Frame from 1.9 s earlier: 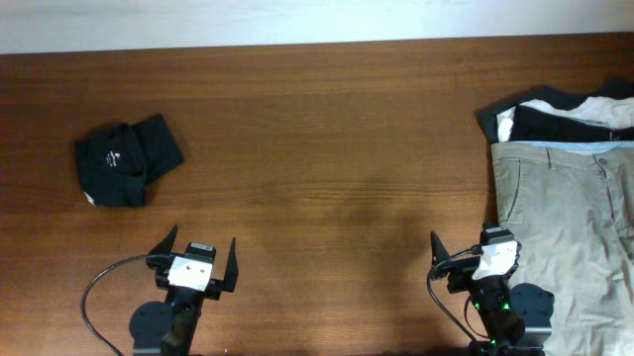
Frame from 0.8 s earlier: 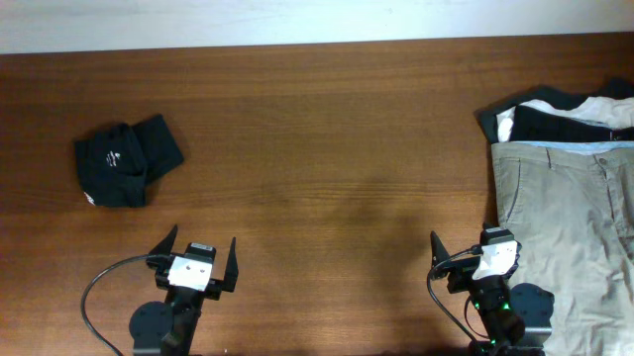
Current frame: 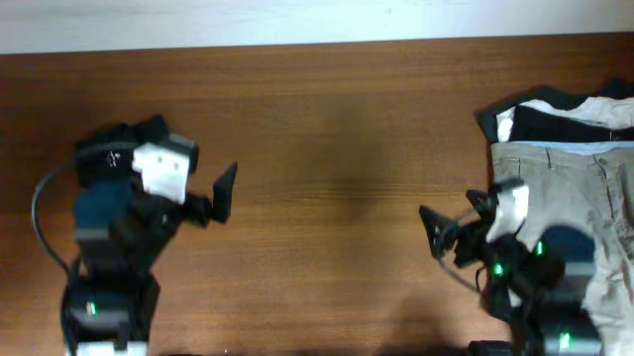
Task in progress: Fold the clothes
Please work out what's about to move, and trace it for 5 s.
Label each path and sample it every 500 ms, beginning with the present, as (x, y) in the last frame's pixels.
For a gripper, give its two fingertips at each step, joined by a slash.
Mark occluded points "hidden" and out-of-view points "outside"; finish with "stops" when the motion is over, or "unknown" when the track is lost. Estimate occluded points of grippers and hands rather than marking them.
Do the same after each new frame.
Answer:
khaki shorts: (573, 252) (573, 252) (573, 252) (573, 252) (563, 243) (503, 223) (436, 227) (396, 229) (396, 229) (396, 229) (346, 198)
robot's left gripper: (174, 145)/(232, 165) (201, 158)/(247, 167) (205, 145)/(250, 155) (204, 142)/(250, 152) (205, 142)/(250, 152) (151, 105)/(207, 115) (171, 116)/(224, 130) (309, 134)/(331, 146) (329, 151)/(340, 160) (298, 133)/(318, 144) (332, 141)/(332, 141)
robot's right gripper: (423, 205)/(467, 190) (458, 152)/(499, 167) (486, 175)/(513, 188) (477, 176)/(508, 187) (515, 166)/(515, 166) (329, 119)/(329, 119) (390, 77)/(434, 72) (433, 93)/(483, 94) (427, 103)/(475, 105) (427, 97)/(475, 98) (427, 97)/(475, 98)

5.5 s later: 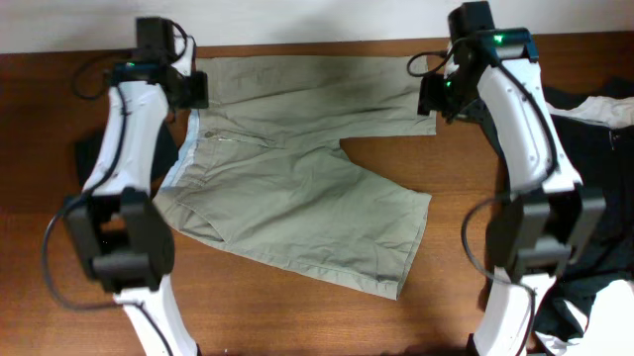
khaki shorts: (295, 166) (303, 177) (303, 177) (298, 178) (294, 178) (292, 177) (292, 177) (308, 178) (311, 178) (306, 178) (306, 178)
robot's left gripper: (182, 99)/(206, 98) (138, 100)/(184, 100) (163, 184)/(200, 181) (198, 178)/(198, 178) (180, 159)/(180, 159) (159, 166)/(168, 166) (157, 168)/(170, 168) (171, 166)/(172, 166) (203, 170)/(203, 170) (194, 136)/(217, 138) (195, 141)/(218, 143)
robot's right gripper: (421, 111)/(453, 115) (440, 157)/(455, 162) (433, 121)/(479, 131) (400, 199)/(431, 206) (402, 226)/(427, 235) (424, 223)/(457, 237) (409, 220)/(422, 225) (445, 209)/(448, 211) (445, 211)/(451, 213) (425, 219)/(440, 225) (423, 221)/(437, 225)

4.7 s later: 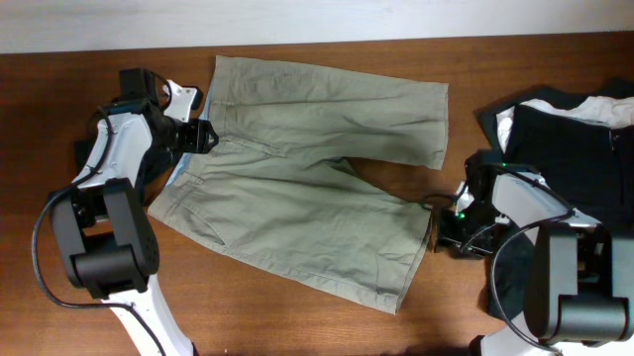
khaki shorts: (306, 178) (306, 178) (307, 178) (313, 179) (318, 181) (318, 182) (323, 185) (323, 186) (325, 192) stops
robot's left gripper: (194, 139)/(218, 141) (195, 142)/(218, 143) (195, 143)/(219, 144) (212, 132)/(229, 135) (225, 144)/(227, 144) (209, 133)/(209, 133) (181, 139)/(188, 139) (173, 160)/(183, 158) (196, 175)/(207, 174) (196, 171)/(207, 170) (195, 169)/(207, 168)
robot's right gripper: (435, 250)/(453, 256) (433, 229)/(451, 235) (422, 216)/(431, 219) (436, 224)/(436, 224) (437, 225)/(437, 225) (439, 229)/(439, 229) (447, 226)/(479, 236) (482, 168)/(493, 174) (452, 186)/(469, 194) (460, 129)/(475, 139) (465, 121)/(465, 121)

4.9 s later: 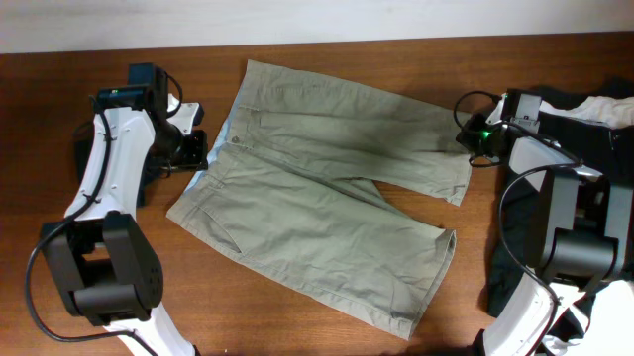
khaki shorts: (327, 195) (327, 195) (329, 194) (332, 194) (334, 194) (318, 179) stops
robot's left gripper: (195, 169)/(207, 168) (195, 168)/(207, 167) (195, 168)/(207, 167) (195, 167)/(207, 166) (225, 101)/(245, 106) (232, 88)/(232, 88) (217, 91)/(217, 91) (213, 60)/(230, 62) (233, 80)/(233, 80) (229, 87)/(237, 87) (229, 76)/(239, 76)
robot's right gripper: (464, 133)/(465, 133) (472, 125)/(481, 132) (466, 121)/(475, 127) (483, 102)/(484, 102) (459, 121)/(472, 130) (447, 162)/(455, 166) (428, 155)/(428, 155) (450, 117)/(468, 125) (441, 144)/(441, 144) (441, 132)/(454, 139) (451, 163)/(454, 165)

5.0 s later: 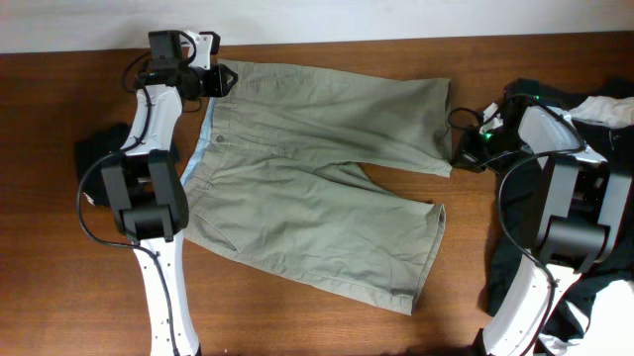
robot's left gripper: (229, 76)/(239, 76) (207, 86)/(222, 85) (222, 84)/(236, 84) (232, 81)/(232, 81) (241, 82)/(241, 82) (227, 113)/(236, 113) (133, 158)/(154, 154) (157, 248)/(174, 238) (158, 246)/(175, 235) (166, 256)/(183, 245) (179, 237)/(181, 234)
robot's right gripper: (451, 163)/(454, 165) (438, 144)/(450, 149) (445, 175)/(453, 178) (443, 162)/(453, 166) (464, 193)/(464, 193) (434, 133)/(444, 136) (427, 212)/(451, 219) (387, 305)/(407, 317) (390, 290)/(415, 311) (408, 295)/(409, 295) (408, 285)/(408, 285)

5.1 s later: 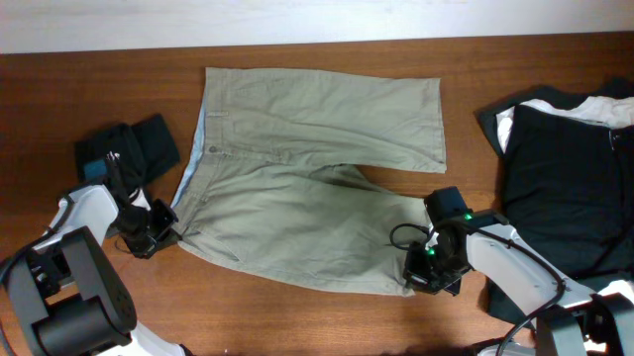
khaki shorts: (307, 179) (296, 170) (299, 155) (304, 156) (329, 174) (339, 179) (347, 173) (342, 164) (337, 155) (337, 161) (334, 161)
robot's left gripper: (181, 240)/(181, 240) (136, 210)/(136, 210) (162, 119)/(162, 119) (150, 139)/(179, 127) (182, 189)/(204, 184) (200, 157)/(222, 156) (197, 153)/(225, 152) (238, 120)/(238, 120) (244, 116)/(256, 119) (234, 130)/(246, 133) (241, 124)/(253, 126)
robot's right gripper: (409, 286)/(409, 286) (442, 191)/(442, 191) (411, 89)/(411, 89) (420, 124)/(448, 149) (441, 210)/(441, 210) (431, 146)/(456, 156) (458, 130)/(458, 130) (458, 132)/(458, 132) (444, 180)/(467, 191) (467, 135)/(493, 148) (448, 131)/(448, 131)

